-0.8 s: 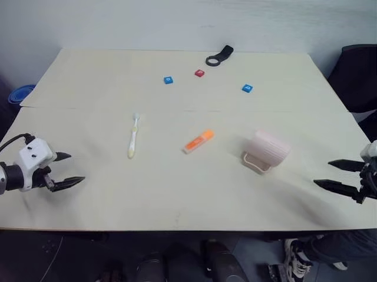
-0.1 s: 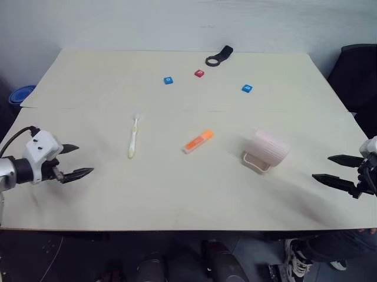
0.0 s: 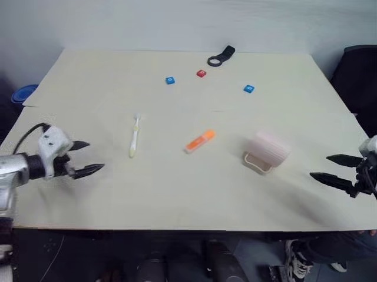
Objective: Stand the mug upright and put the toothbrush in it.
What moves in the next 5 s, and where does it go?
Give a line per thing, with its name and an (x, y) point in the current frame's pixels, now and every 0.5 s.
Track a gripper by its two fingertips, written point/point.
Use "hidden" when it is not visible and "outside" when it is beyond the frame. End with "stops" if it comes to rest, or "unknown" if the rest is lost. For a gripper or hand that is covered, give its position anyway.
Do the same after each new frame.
orange highlighter: (200, 142) (200, 142) (201, 142) (202, 142) (130, 123) (75, 140) (64, 150) hidden hidden hidden hidden
pink mug: (267, 152) (268, 152) (269, 152) (269, 153) (267, 152) (271, 154) (270, 155) (267, 152) (264, 151) (256, 147) (217, 127)
left gripper: (91, 144)/(105, 164) (159, 135)/(172, 154) (192, 134)/(202, 148) (201, 139)/(206, 146) (130, 124)/(135, 129) (72, 142)/(85, 143) (56, 123)/(78, 134) (139, 150)/(142, 177) (164, 156)/(162, 186) (167, 153)/(166, 183) (155, 143)/(159, 171)
right gripper: (326, 157)/(309, 173) (291, 159)/(273, 183) (282, 159)/(261, 185) (291, 156)/(266, 181) (269, 150)/(252, 177) (250, 146)/(238, 173) (257, 153)/(243, 175) (259, 161)/(244, 176) (251, 158)/(236, 172) (241, 154)/(233, 163) (205, 131)/(199, 135)

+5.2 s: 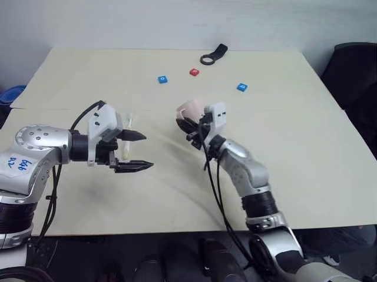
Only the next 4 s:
orange highlighter: hidden hidden hidden hidden (64, 150) (65, 149) (69, 147) stops
pink mug: (194, 115) (211, 135) (216, 130) (221, 127) (226, 127) (227, 128) (231, 128) stops
white and yellow toothbrush: (128, 137) (127, 139) (131, 137) (136, 135) (140, 133) (147, 118) (177, 65) (226, 82) (246, 103)
left gripper: (147, 137)/(154, 164) (147, 135)/(154, 162) (135, 125)/(150, 141) (122, 112)/(144, 121) (138, 116)/(157, 125) (146, 110)/(154, 114) (177, 58)/(182, 61) (230, 68)/(237, 72) (252, 72)/(264, 80)
right gripper: (183, 117)/(176, 119) (204, 149)/(186, 153) (225, 144)/(210, 162) (243, 136)/(233, 167) (246, 128)/(232, 158) (252, 128)/(235, 157) (274, 126)/(253, 152) (296, 128)/(269, 150) (304, 130)/(275, 150)

